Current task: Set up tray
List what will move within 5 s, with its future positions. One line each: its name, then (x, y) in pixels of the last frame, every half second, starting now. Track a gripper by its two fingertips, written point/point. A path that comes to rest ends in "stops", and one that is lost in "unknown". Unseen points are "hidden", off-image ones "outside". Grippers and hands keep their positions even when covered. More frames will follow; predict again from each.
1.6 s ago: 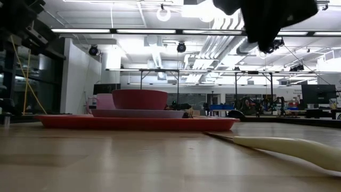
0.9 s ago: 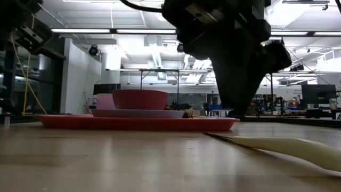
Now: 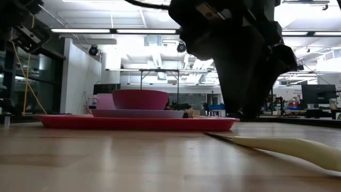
knife with cream handle: (288, 148) (288, 148) (288, 148) (286, 148) (280, 147) (280, 146) (279, 146) (279, 146) (280, 145) (284, 145) (292, 142)
robot's right gripper: (235, 113)/(249, 118) (243, 148)/(257, 152) (235, 152)/(249, 154) (215, 145)/(231, 150) (210, 162)/(229, 166) (220, 164)/(238, 166) (231, 166)/(244, 167) (234, 171)/(246, 171) (242, 172)/(247, 171) (251, 171)/(256, 170) (269, 169)/(273, 168)

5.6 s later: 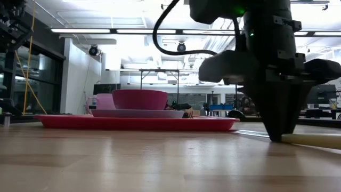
knife with cream handle: (302, 139) (305, 139) (308, 130) (293, 118) (272, 121) (262, 136) (262, 136) (261, 136) (264, 137) stops
robot's right gripper: (285, 158)/(287, 158) (286, 147)/(288, 146) (289, 132)/(292, 131) (271, 106)/(274, 106) (247, 96)/(247, 96) (248, 91)/(253, 92) (245, 121)/(261, 122) (245, 137)/(261, 137) (239, 127)/(255, 128) (238, 126)/(254, 128) (250, 111)/(267, 112)

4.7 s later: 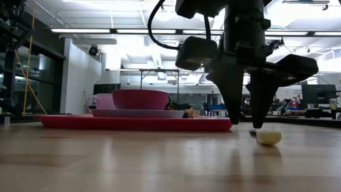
knife with cream handle: (266, 137) (266, 137) (266, 137) (275, 137) (290, 136) (305, 135) (282, 115) (260, 94) (227, 97) (213, 101) (209, 108)
robot's right gripper: (238, 125)/(255, 127) (257, 112)/(274, 113) (251, 122)/(266, 122) (253, 144)/(269, 143) (267, 148)/(271, 147) (293, 136)/(295, 136) (330, 110)/(332, 109) (264, 92)/(266, 92) (216, 98)/(218, 98) (208, 101)/(210, 101) (204, 110)/(205, 110)

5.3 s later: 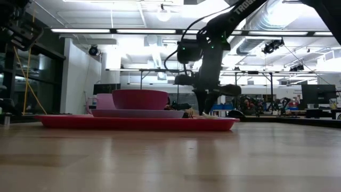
robot's right gripper: (201, 115)/(203, 116) (205, 117)/(206, 117) (203, 117)/(208, 117) (200, 113)/(204, 114) (187, 110)/(192, 111) (184, 116)/(189, 118) (186, 118)/(190, 119) (190, 119)/(195, 120) (183, 110)/(187, 112) (183, 71)/(186, 74) (209, 33)/(212, 35)

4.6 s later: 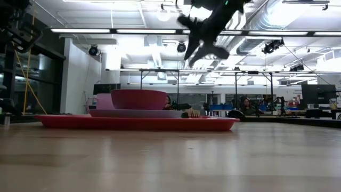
robot's left gripper: outside outside outside outside (38, 32)/(19, 21) (59, 47)/(46, 39) (67, 50)/(57, 43) (73, 50)/(63, 45) (63, 44)/(50, 38) (61, 37)/(47, 29) (67, 31)/(54, 24)
robot's right gripper: (184, 62)/(188, 64) (221, 31)/(224, 33) (254, 8)/(256, 11) (265, 16)/(266, 20) (270, 44)/(271, 48) (272, 58)/(273, 62) (270, 65)/(271, 69) (270, 69)/(271, 73) (264, 72)/(265, 76) (257, 62)/(257, 66) (261, 52)/(260, 56)

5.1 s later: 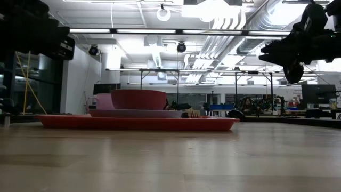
robot's left gripper: (69, 30)/(56, 23) (92, 61)/(87, 55) (93, 47)/(87, 41) (92, 52)/(86, 47) (91, 57)/(85, 51) stops

